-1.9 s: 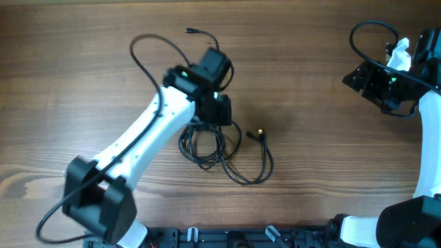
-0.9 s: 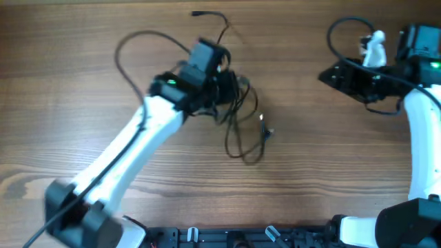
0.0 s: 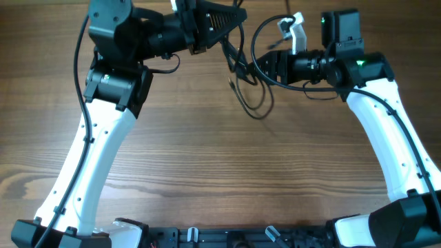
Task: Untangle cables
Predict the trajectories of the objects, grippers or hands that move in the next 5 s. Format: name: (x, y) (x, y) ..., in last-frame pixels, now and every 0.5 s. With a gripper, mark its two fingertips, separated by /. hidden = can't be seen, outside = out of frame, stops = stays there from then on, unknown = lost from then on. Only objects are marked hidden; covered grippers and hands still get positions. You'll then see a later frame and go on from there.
black cable 1: (248, 72) (231, 86) (234, 83) (238, 84) (242, 85) (246, 89) (255, 104) (265, 116) (283, 118) (300, 120) (305, 119)
black cable 2: (251, 86) (234, 107) (240, 100) (243, 99) (247, 97) (250, 99) (253, 110) (258, 119) (276, 121) (293, 122) (296, 122)
black cable 3: (243, 45) (227, 55) (231, 55) (231, 60) (231, 65) (237, 72) (268, 85) (294, 97) (301, 102) (309, 106) (303, 105)
robot's left gripper: (245, 16)/(245, 16) (245, 15)/(245, 15) (245, 18)/(245, 18) (239, 8)/(239, 8) (237, 7)/(237, 6) (190, 50)/(190, 50) (187, 65)/(187, 65) (161, 63)/(165, 60) (213, 68)/(225, 66) (267, 111)/(281, 115) (285, 124)/(297, 128)
robot's right gripper: (248, 67)/(262, 65) (227, 81)/(235, 80) (246, 67)/(250, 67) (254, 78)/(259, 64) (244, 72)/(244, 72) (270, 71)/(270, 71) (302, 69)/(303, 69) (383, 63)/(383, 63) (354, 73)/(354, 73) (350, 80)/(351, 80) (350, 81)/(350, 82)

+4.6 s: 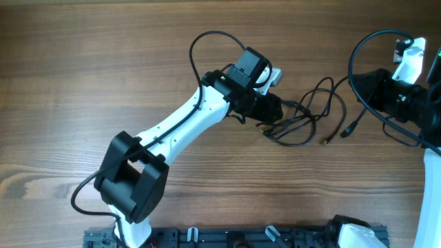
black cable 1: (303, 121) (305, 119) (307, 117) (289, 110) (262, 103) (270, 76) (271, 88) (265, 110) (266, 118) stops
black cable 2: (296, 123) (296, 122) (296, 121) (281, 116) (262, 116) (265, 102) (267, 134) (260, 157) stops
black cable 3: (310, 107) (301, 105) (293, 103) (283, 98) (283, 93) (267, 87) (264, 122) (265, 143) stops
robot's left gripper: (268, 112)/(282, 116) (292, 125)/(300, 129) (293, 126)/(302, 129) (283, 107)/(283, 107) (263, 60)/(263, 60) (273, 27)/(273, 27) (267, 33)/(267, 33) (263, 66)/(263, 66) (269, 70)/(270, 70) stops
robot's right gripper: (350, 80)/(351, 80) (350, 82)/(350, 82) (350, 80)/(351, 80) (351, 80)/(352, 80) (341, 78)/(349, 84) (314, 56)/(328, 59) (309, 54)/(313, 45) (308, 54)/(313, 48) (307, 56)/(313, 50) stops

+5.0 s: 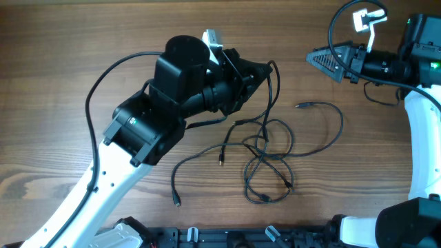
black cable 1: (266, 118) (259, 123) (252, 128) (236, 121) (218, 108) (210, 100) (193, 96) (133, 62) (156, 66) (180, 55) (218, 46)
robot's left gripper: (269, 70)/(269, 70) (272, 72)/(272, 72) (276, 78)/(276, 78) (250, 76)/(250, 76) (221, 53)/(221, 53) (207, 37)/(208, 37) (173, 21)/(173, 21) outside outside outside outside
robot's right gripper: (307, 57)/(313, 53) (307, 57)/(313, 53) (306, 62)/(315, 61) (306, 66)/(317, 67) (306, 66)/(319, 67) (307, 65)/(320, 66) (285, 66)/(298, 64) (280, 67)/(295, 65) (281, 70)/(298, 70) (286, 75)/(306, 75) (241, 67)/(259, 54)

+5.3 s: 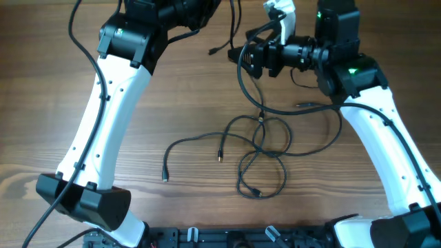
black cable 1: (240, 48) (273, 55) (349, 92) (424, 137) (414, 121) (410, 111) stops
robot's left gripper: outside outside (203, 28)/(221, 0) (193, 33)/(218, 11) (191, 33)/(216, 11) (187, 32)/(214, 10) (182, 41)/(213, 27) (179, 50)/(210, 40) (176, 61)/(208, 53) (195, 88)/(224, 83) (202, 90)/(229, 82)
robot's right gripper: (230, 52)/(246, 35) (241, 40)/(241, 40) (421, 3)/(421, 3) outside outside outside (391, 58)/(412, 77) (349, 63)/(376, 76) (355, 62)/(383, 77) (354, 65)/(382, 80) (353, 68)/(382, 83)

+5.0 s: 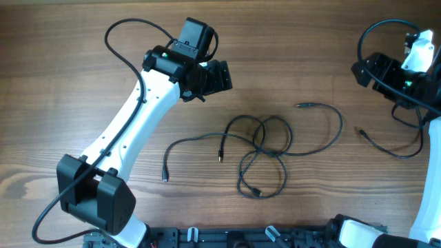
black cable 2: (256, 154) (256, 154) (256, 154) (256, 154) (256, 154) (256, 154) (256, 154) (271, 128) (273, 112) (264, 106) (262, 100)
black cable 3: (260, 138) (260, 138) (260, 138) (260, 138) (260, 138) (260, 138) (260, 138) (267, 109) (251, 87) (242, 80) (241, 79)
robot's left gripper: (202, 90)/(229, 82) (202, 88)/(229, 83) (216, 111)/(238, 106) (222, 125)/(242, 121) (248, 124)/(265, 125) (246, 129)/(260, 133) (251, 133)/(259, 135) (257, 107)/(257, 107) (252, 67)/(252, 67) (245, 60)/(246, 60) (244, 64)/(244, 64)
robot's right gripper: (353, 68)/(382, 83) (349, 76)/(378, 93) (346, 83)/(375, 101) (344, 88)/(374, 105) (344, 89)/(374, 105) (345, 87)/(375, 102) (345, 86)/(375, 102) (339, 83)/(368, 97) (310, 75)/(334, 80) (284, 58)/(300, 66) (276, 45)/(285, 54)

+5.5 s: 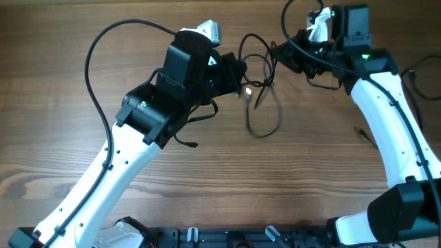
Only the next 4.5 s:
black cable 2: (263, 95) (344, 60) (429, 97) (396, 98) (351, 101) (350, 113) stops
black cable 3: (240, 77) (234, 86) (236, 86) (263, 72) (263, 66) (268, 54) (265, 52) (265, 56) (272, 57) (281, 58)
robot's left gripper: (243, 66)/(243, 66) (226, 81)/(226, 81) (220, 77)/(220, 77) (254, 61)/(254, 61) (257, 57)/(257, 57) (259, 34)/(260, 34) (258, 33)/(259, 33) (252, 44)/(252, 44) (224, 49)/(224, 49) (267, 39)/(267, 39)
robot's right gripper: (274, 50)/(274, 50) outside outside (420, 23)/(435, 46) (415, 20)/(435, 42) (338, 28)/(354, 33) (291, 30)/(310, 34) (317, 35)/(326, 38) (349, 33)/(359, 38) (308, 34)/(326, 39)

